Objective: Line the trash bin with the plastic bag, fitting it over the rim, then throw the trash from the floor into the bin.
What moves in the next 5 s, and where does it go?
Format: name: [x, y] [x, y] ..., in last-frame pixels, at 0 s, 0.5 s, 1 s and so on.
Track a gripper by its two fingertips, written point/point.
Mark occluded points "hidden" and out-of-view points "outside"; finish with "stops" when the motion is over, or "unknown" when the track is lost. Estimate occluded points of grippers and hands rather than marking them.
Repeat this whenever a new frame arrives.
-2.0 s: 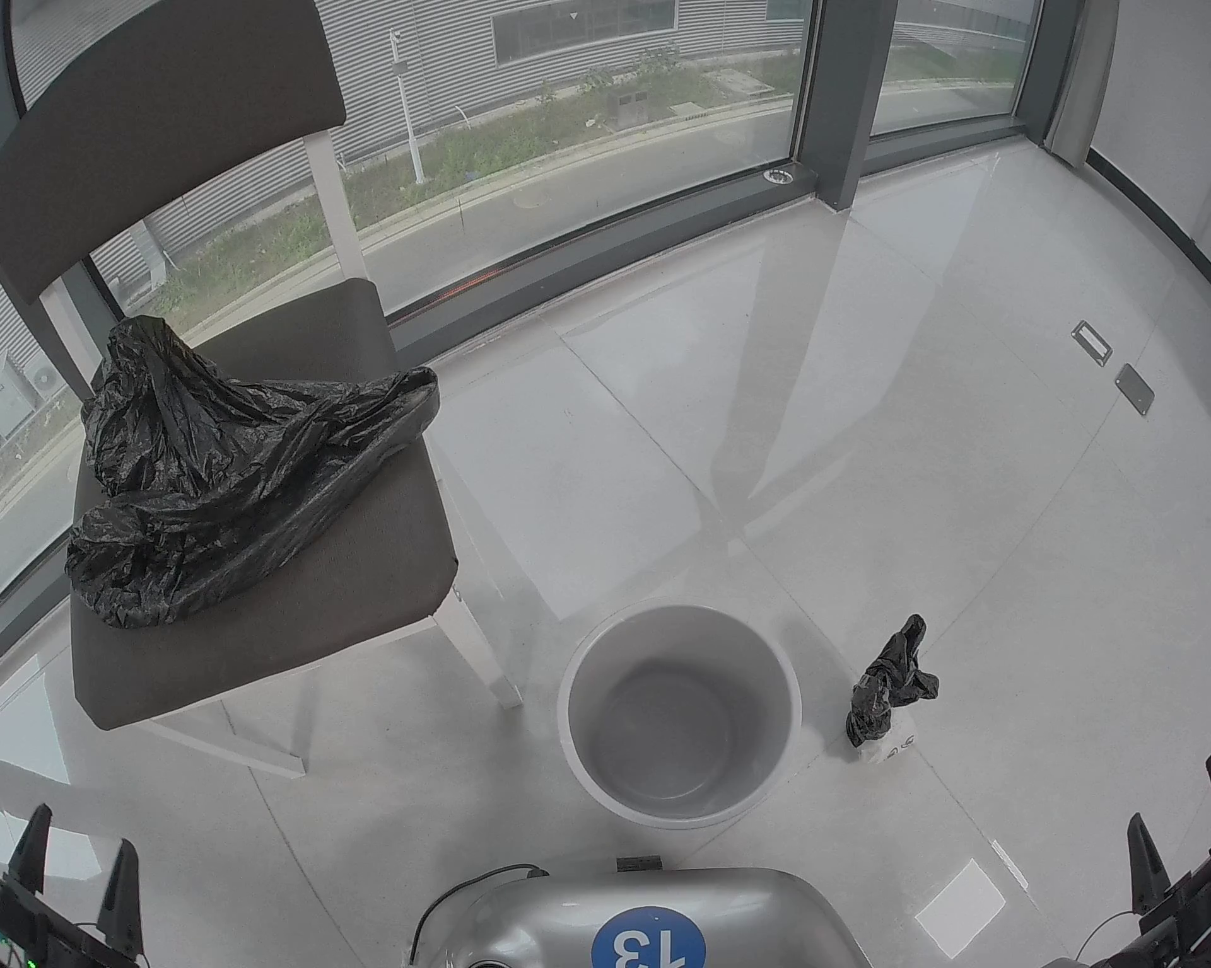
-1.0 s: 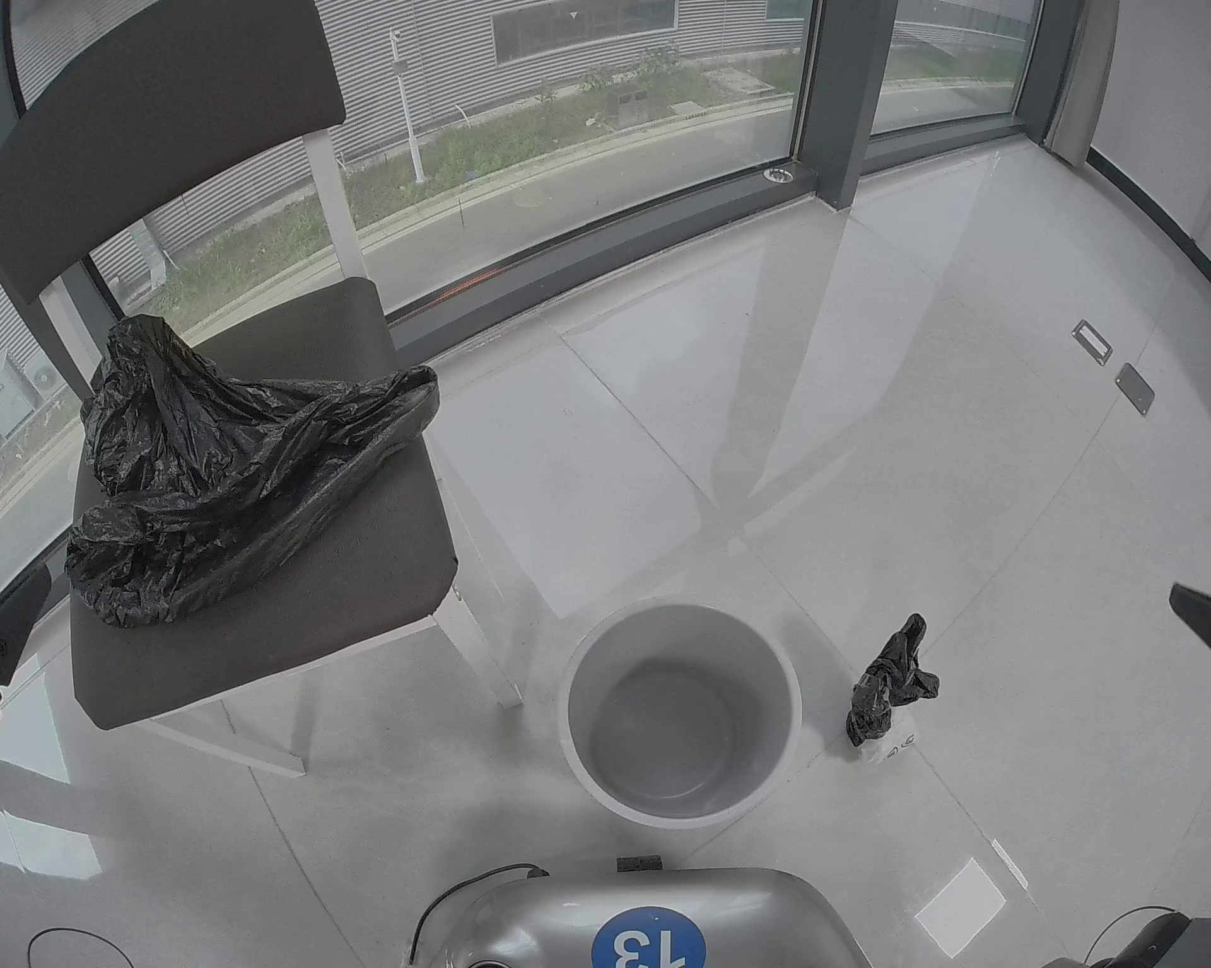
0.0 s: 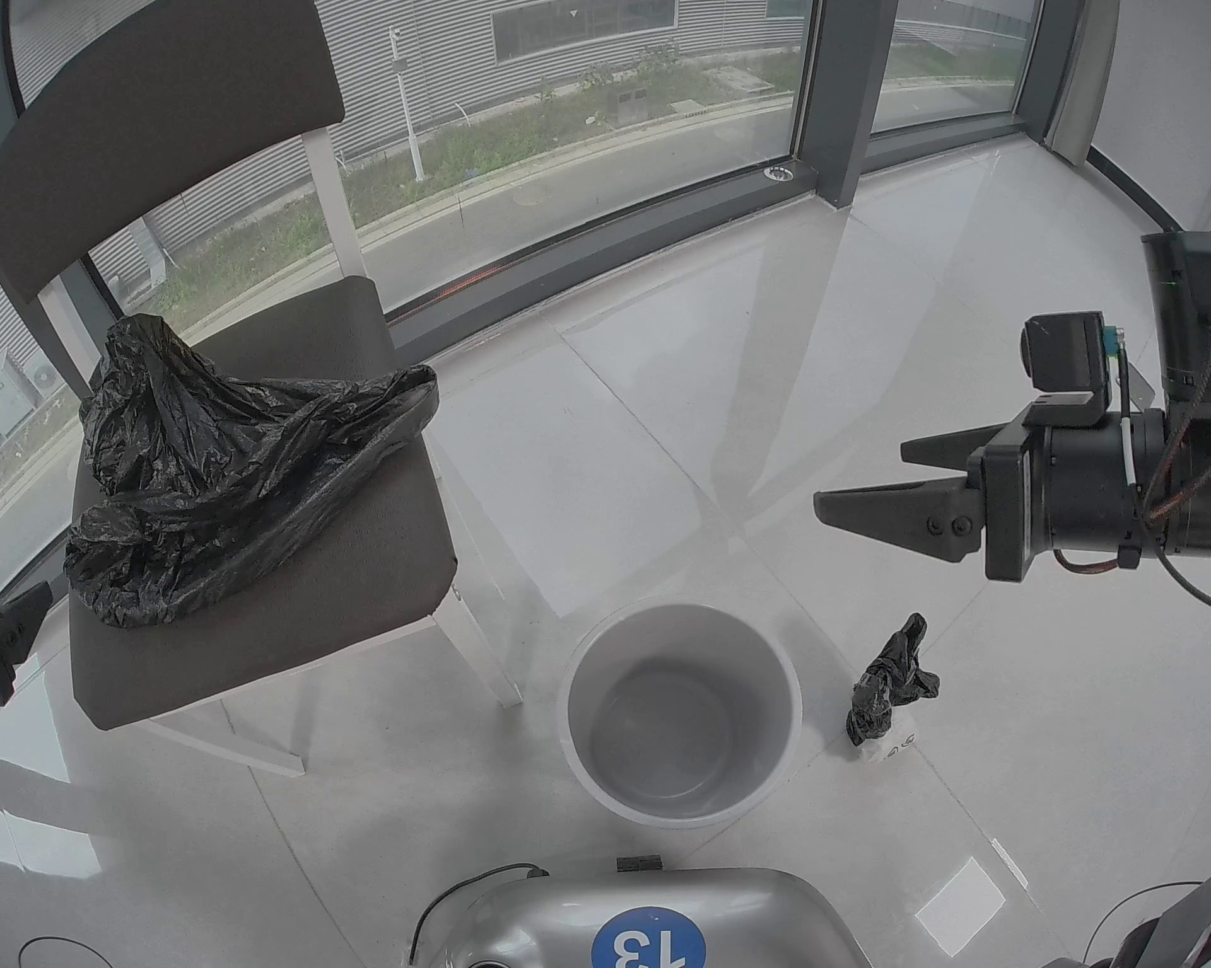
robot's left gripper: outside/[57, 600] outside/[71, 603] [0, 665]/[81, 659] [8, 738]/[82, 725] outside/[61, 586] [47, 557]/[137, 564] [58, 539]/[146, 540] [72, 536]/[159, 536] [54, 557]/[140, 556] [40, 571]/[125, 573] [47, 582]/[131, 584]
robot's right gripper: [820, 507]/[905, 459] [878, 493]/[956, 449] [910, 564]/[981, 503] [929, 633]/[1011, 549] [937, 650]/[1014, 553] [994, 663]/[1050, 554] [1030, 666]/[1071, 544] [1024, 698]/[1063, 560] [1026, 697]/[1063, 557] [1016, 700]/[1056, 559] [1011, 698]/[1053, 558]

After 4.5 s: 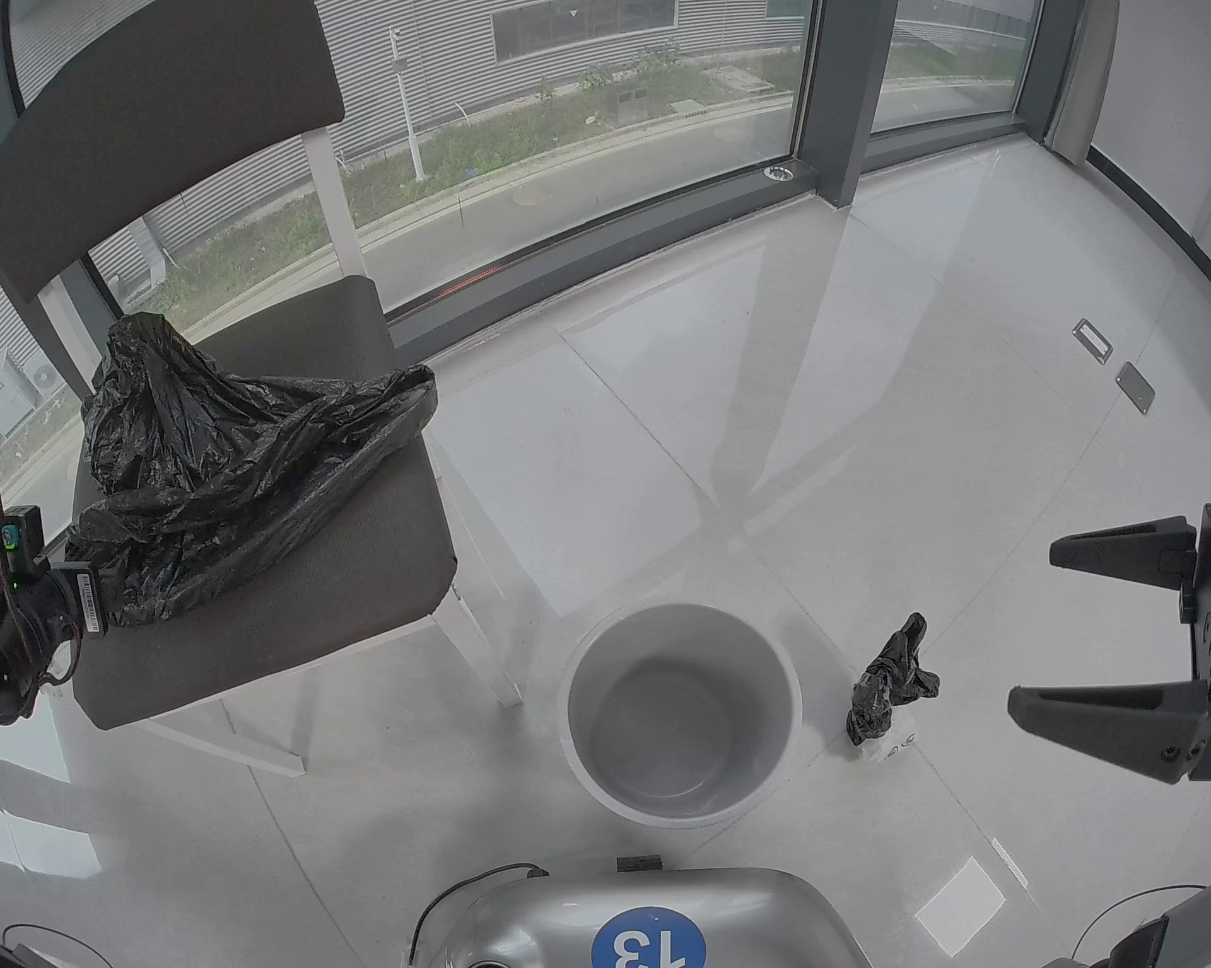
black plastic bag: [221, 469] [219, 473] [216, 477] [222, 475] [217, 490] [216, 505] [204, 566] [195, 575] [193, 572] [200, 563] [215, 542]
robot's left gripper: [41, 572]/[126, 574] [48, 583]/[132, 585] [94, 593]/[102, 593] [106, 592]/[111, 592] [94, 618]/[99, 618] [97, 634]/[102, 635] [84, 709]/[89, 711] [69, 706]/[73, 708] [60, 685]/[65, 686] [47, 659]/[52, 660] [53, 644]/[57, 645]
robot's right gripper: [1016, 700]/[1056, 559] [1011, 697]/[1052, 558] [994, 693]/[1041, 557] [831, 572]/[916, 479] [590, 476]/[710, 425] [470, 449]/[586, 406] [458, 489]/[570, 437] [425, 490]/[535, 435] [392, 488]/[496, 434] [402, 553]/[488, 502] [447, 519]/[460, 512]

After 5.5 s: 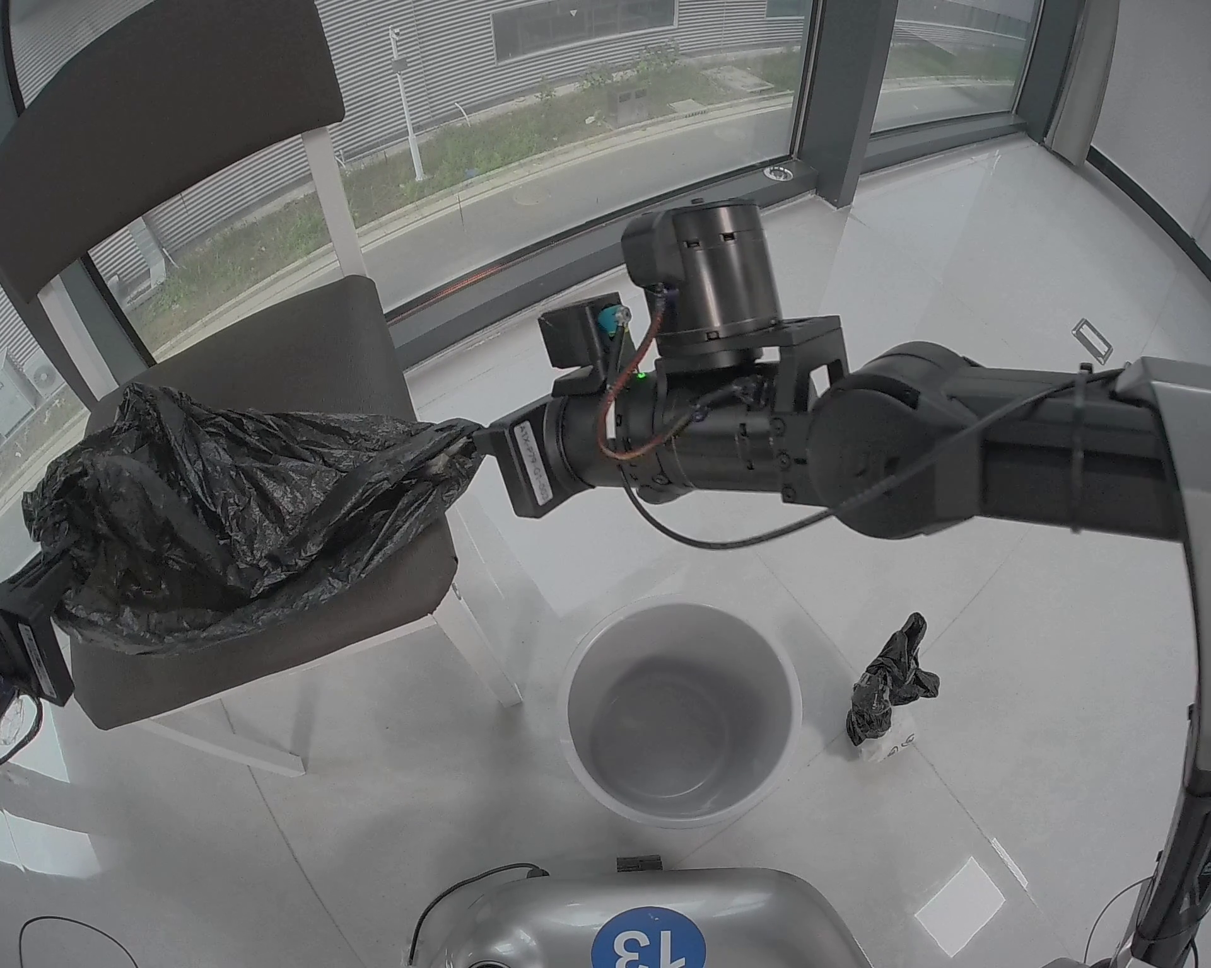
black plastic bag: [229, 522] [266, 495] [266, 490] [257, 494] [248, 507] [244, 517] [239, 526] [246, 530] [303, 539] [451, 559] [681, 626]
robot's left gripper: [73, 568]/[78, 569] [122, 530]/[127, 532] [94, 532]/[99, 533] [69, 574]/[73, 575] [65, 578]/[70, 579] [63, 596]/[68, 597] [61, 612]/[66, 613] [62, 625]/[67, 626] [83, 609]/[87, 611] [252, 541]/[258, 544] [618, 553]/[626, 557]
robot's right gripper: [484, 446]/[493, 441] [565, 470]/[572, 466] [510, 491]/[609, 423] [468, 496]/[563, 430] [458, 525]/[549, 457] [455, 500]/[546, 438] [449, 513]/[536, 452] [488, 486]/[493, 483] [527, 511]/[532, 507] [657, 572]/[661, 567] [871, 632]/[875, 627]

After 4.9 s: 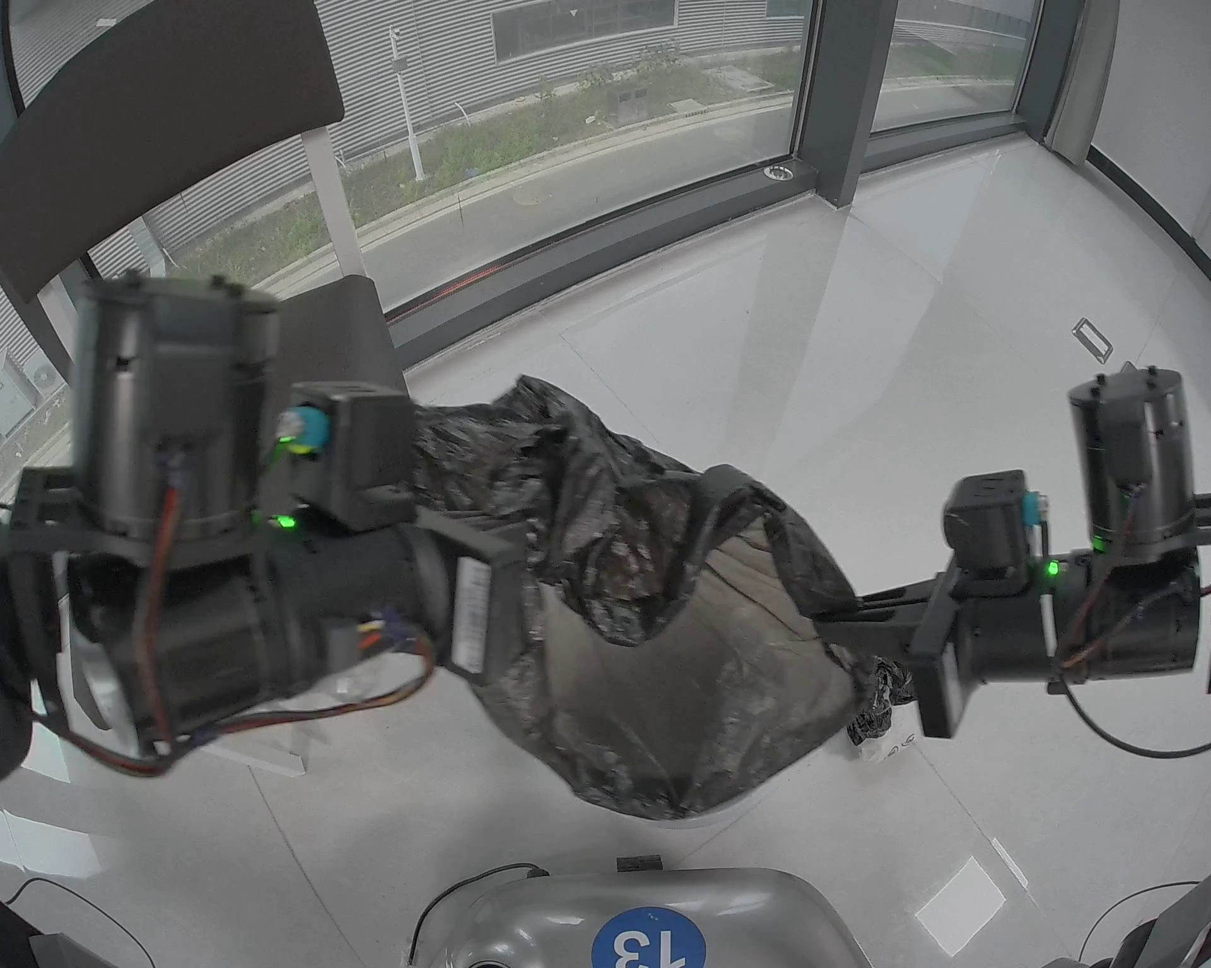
black plastic bag: [632, 597] [817, 703] [806, 794] [788, 785] [770, 763] [742, 741] [715, 712] [715, 677] [715, 643] [704, 643] [693, 643]
robot's left gripper: [531, 545]/[539, 548] [706, 637]/[713, 640] [694, 727]/[701, 730] [702, 718]/[709, 720] [666, 686]/[672, 687] [614, 686]/[619, 687] [558, 664]/[563, 665] [539, 617]/[544, 617] [556, 580]/[561, 580] [558, 577]/[562, 577] [564, 588]/[569, 587]
robot's right gripper: [818, 627]/[823, 621] [929, 674]/[932, 668] [912, 769]/[915, 763] [894, 775]/[897, 770] [865, 732]/[869, 728] [841, 715]/[844, 711] [829, 691]/[833, 688] [869, 655]/[872, 653] [884, 650]/[887, 647] [926, 672]/[928, 669] [901, 679]/[941, 639]

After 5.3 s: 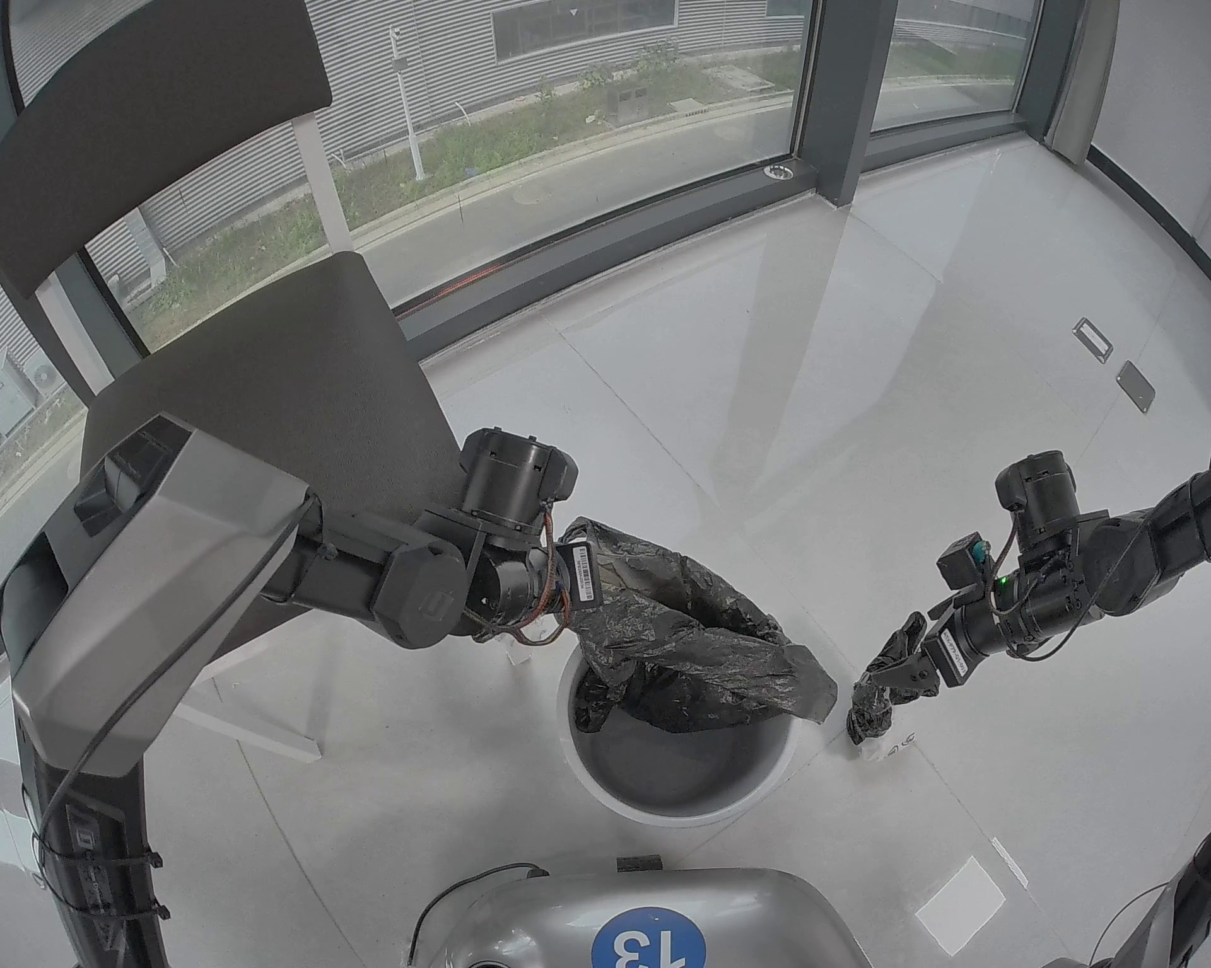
black plastic bag: [687, 643] [686, 666] [676, 678] [668, 684] [666, 684] [664, 684] [664, 684] [666, 687] [669, 697] [670, 711] [670, 711]
robot's left gripper: [565, 590]/[570, 589] [558, 679]/[563, 680] [535, 720]/[540, 720] [503, 740]/[548, 746] [490, 701]/[599, 714] [510, 613]/[628, 620] [482, 558]/[603, 558] stops
robot's right gripper: [878, 679]/[931, 622] [827, 699]/[879, 628] [816, 703]/[868, 629] [813, 707]/[865, 632] [785, 703]/[836, 624] [711, 728]/[755, 648] [704, 749]/[741, 675] [727, 734]/[728, 731] [737, 791]/[739, 787] [726, 834]/[727, 830] [721, 814]/[722, 810]

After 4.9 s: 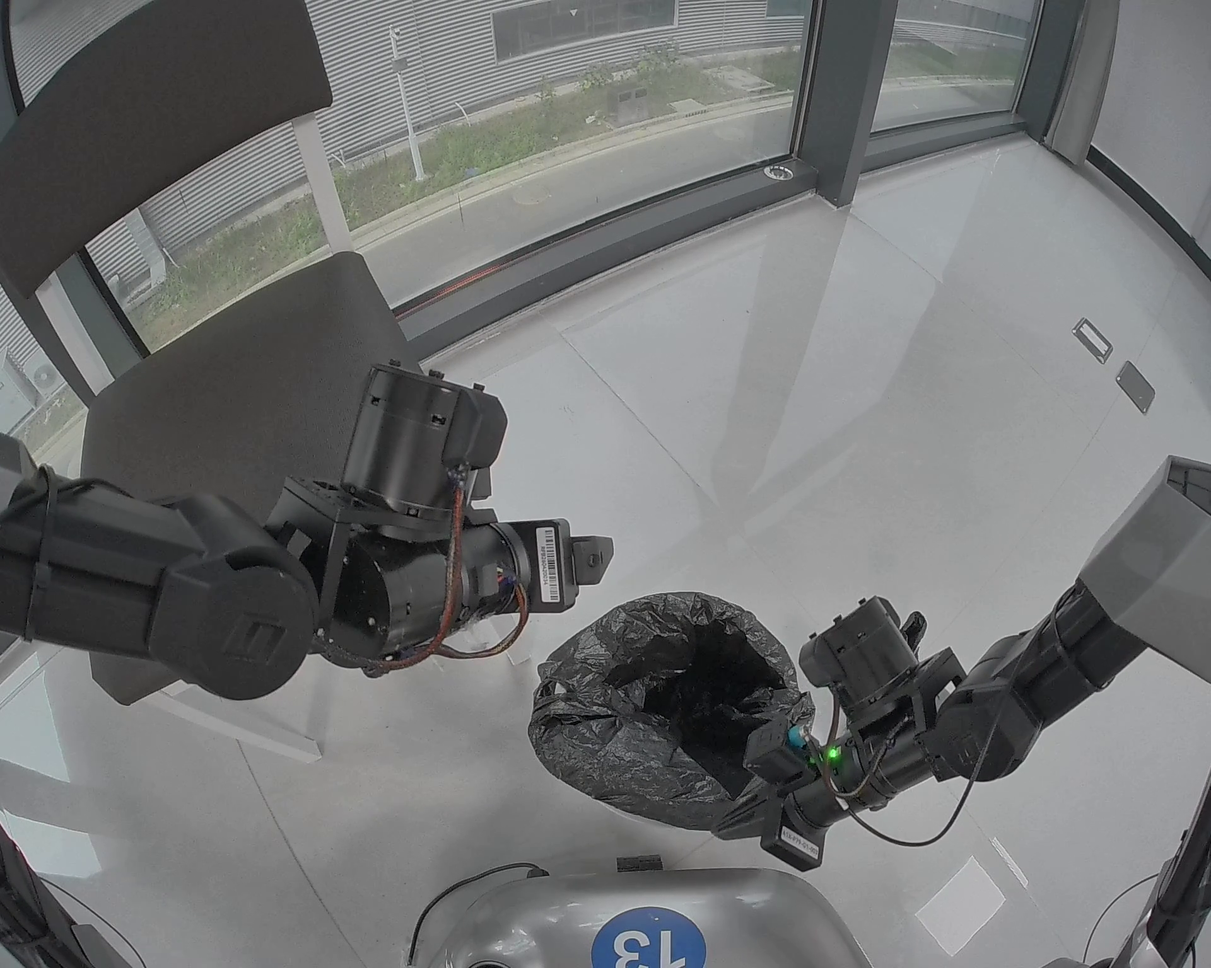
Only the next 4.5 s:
robot's left gripper: [487, 564]/[609, 563] [484, 564]/[606, 564] [482, 571]/[603, 571] [482, 571]/[604, 572] [483, 570]/[605, 571] [486, 572]/[609, 573] [489, 586]/[613, 592] [456, 565]/[582, 579] [441, 546]/[566, 562] [437, 512]/[563, 518]
robot's right gripper: [720, 838]/[721, 834] [703, 831]/[731, 742] [690, 864]/[715, 776] [698, 829]/[700, 823] [688, 862]/[689, 858] [675, 925]/[688, 842] [749, 830]/[781, 741] [906, 748]/[952, 679] [905, 715]/[953, 657] [899, 698]/[948, 650]

